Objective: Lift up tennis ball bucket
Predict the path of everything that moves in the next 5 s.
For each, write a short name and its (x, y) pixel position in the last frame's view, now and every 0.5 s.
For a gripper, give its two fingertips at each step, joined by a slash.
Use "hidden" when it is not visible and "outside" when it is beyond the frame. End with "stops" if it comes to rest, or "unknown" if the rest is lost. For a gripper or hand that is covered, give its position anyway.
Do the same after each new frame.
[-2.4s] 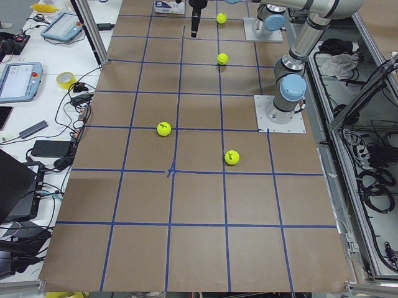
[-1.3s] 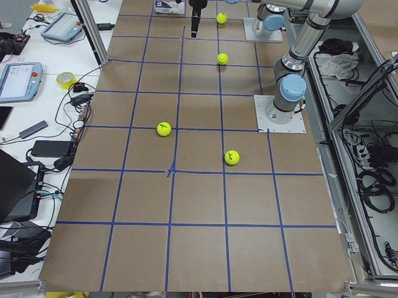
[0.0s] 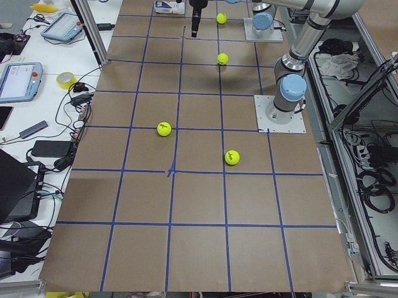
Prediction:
white tennis ball can: (169, 7) (169, 7) (169, 7) (169, 6) (169, 6) (168, 6) (166, 7) (165, 13) (164, 19) (164, 26) (167, 34)
robot's right gripper: outside (155, 3)/outside (156, 11)/(158, 4) (158, 15)/(160, 8) (160, 16)/(161, 11) (159, 14)/(159, 9) (157, 18)/(156, 13) (159, 27)/(155, 22) (160, 32)/(154, 27) (164, 42)/(156, 38) (172, 52)/(163, 50)

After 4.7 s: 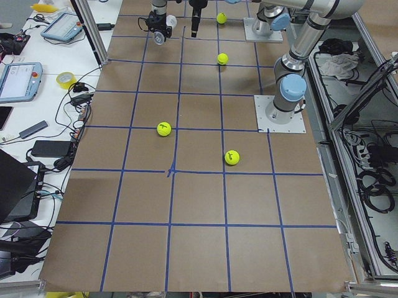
white tennis ball can: (165, 29) (169, 39) (173, 49) (176, 57) (178, 59) (179, 61) (179, 63) hidden hidden hidden hidden
robot's left gripper: (194, 38)/(195, 27) (194, 39)/(195, 27) (194, 39)/(196, 27) (195, 39)/(196, 27) (195, 39)/(196, 27) (195, 39)/(196, 27) (194, 40)/(195, 28) (190, 52)/(190, 37) (181, 65)/(178, 50) (175, 74)/(173, 59) (178, 73)/(175, 58)
robot's right gripper: (168, 46)/(158, 43) (176, 57)/(166, 55) (180, 64)/(170, 63) (183, 68)/(173, 68) (185, 70)/(174, 70) (186, 68)/(172, 68) (178, 58)/(164, 57) (169, 35)/(156, 32) (169, 22)/(157, 19) (168, 19)/(156, 15) (170, 6)/(162, 1)

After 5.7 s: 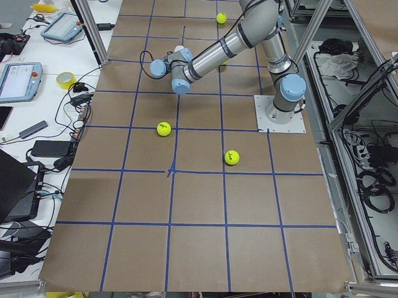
white tennis ball can: (179, 63) hidden hidden (154, 47) (156, 50) (159, 56) (162, 58) stops
robot's left gripper: (178, 65)/(177, 61) (171, 50)/(170, 49) (165, 37)/(164, 36) (156, 38)/(156, 37) (154, 43)/(154, 43) (160, 46)/(161, 45) (165, 50)/(166, 49) (163, 47)/(166, 43) (159, 34)/(165, 26) (174, 25)/(180, 16) (192, 32)/(196, 22)

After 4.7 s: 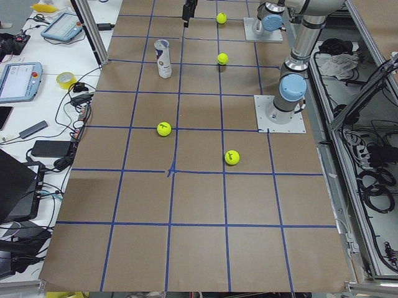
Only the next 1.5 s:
robot's left gripper: (184, 28)/(189, 19) (193, 37)/(196, 26) (184, 42)/(186, 31) (185, 43)/(187, 31)

